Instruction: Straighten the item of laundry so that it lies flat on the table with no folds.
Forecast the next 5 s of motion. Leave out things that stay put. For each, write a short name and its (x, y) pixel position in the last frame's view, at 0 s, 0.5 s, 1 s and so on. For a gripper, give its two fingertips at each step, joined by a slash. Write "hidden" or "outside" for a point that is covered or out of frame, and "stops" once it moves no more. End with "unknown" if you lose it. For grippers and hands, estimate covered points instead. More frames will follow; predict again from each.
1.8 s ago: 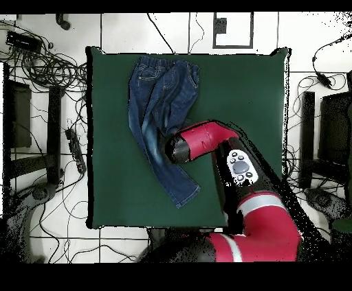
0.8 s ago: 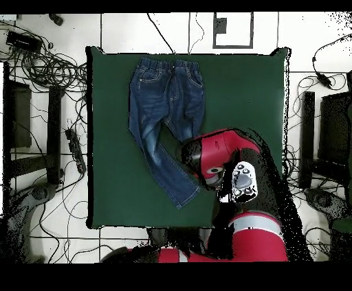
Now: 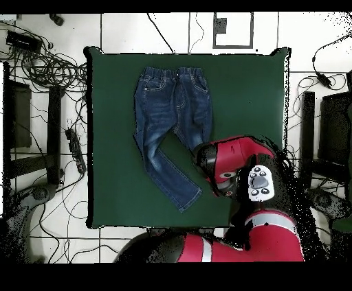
blue jeans: (178, 135) (181, 139) (185, 145) (188, 148) stops
gripper: (239, 196)/(239, 196) (235, 206)/(235, 206) (239, 218)/(239, 218) (244, 217)/(255, 217) (245, 218)/(258, 218) (245, 218)/(259, 218) (246, 216)/(260, 216) (247, 197)/(261, 197) (251, 183)/(265, 183) (247, 151)/(260, 151) (245, 126)/(258, 127)

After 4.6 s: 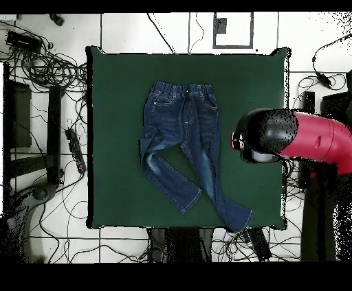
gripper: (246, 144)/(260, 144) (244, 125)/(257, 126) (229, 119)/(241, 119) (216, 115)/(228, 114) (206, 116)/(217, 114) (194, 119)/(205, 117) (187, 110)/(198, 106) (187, 102)/(198, 98) (184, 112)/(194, 109) (183, 117)/(192, 113) (188, 115)/(189, 114)

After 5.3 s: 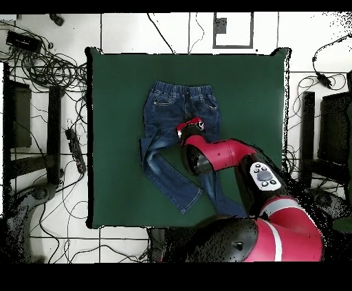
blue jeans: (188, 149) (190, 147) (194, 142) (196, 135) (196, 130) (200, 127) stops
gripper: (188, 115)/(188, 115) (191, 114)/(191, 114) (204, 101)/(204, 101) (200, 88)/(200, 88) (201, 85)/(201, 85) (208, 84)/(214, 83) (207, 79)/(219, 76) (210, 81)/(222, 79) (217, 130)/(229, 130) (211, 156)/(223, 155) (202, 166)/(214, 165)

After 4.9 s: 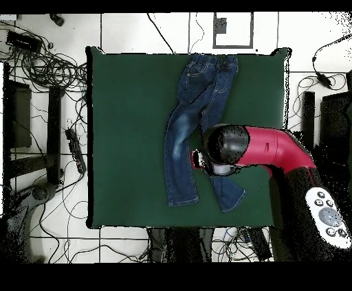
gripper: (203, 164)/(215, 163) (197, 173)/(209, 172) (187, 181)/(198, 179) (181, 184)/(192, 181) (178, 188)/(187, 185) (178, 194)/(187, 191) (180, 193)/(188, 190) (187, 191)/(187, 191) stops

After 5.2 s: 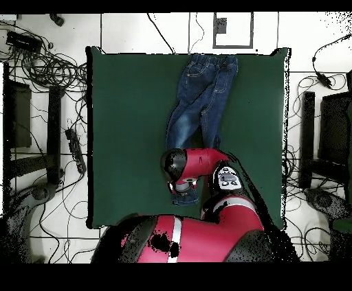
blue jeans: (203, 126) (203, 126) (202, 127) (202, 129) (200, 133) (199, 140) (197, 145) stops
gripper: (187, 191)/(187, 191) (186, 192)/(186, 192) (184, 194)/(184, 194) (180, 198)/(180, 198) (172, 206)/(172, 206) (163, 217)/(163, 217) (153, 221)/(163, 219) (154, 219)/(165, 218) (163, 220)/(175, 219) (184, 215)/(195, 215) (196, 213)/(207, 213)

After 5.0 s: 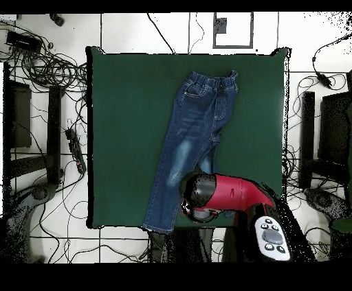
gripper: (196, 213)/(207, 213) (202, 212)/(213, 212) (205, 209)/(217, 208) (213, 203)/(224, 202) (219, 192)/(229, 190) (219, 186)/(230, 184) (219, 189)/(230, 186) (224, 193)/(235, 191) (231, 191)/(242, 189) (236, 188)/(246, 187) (234, 189)/(245, 187)

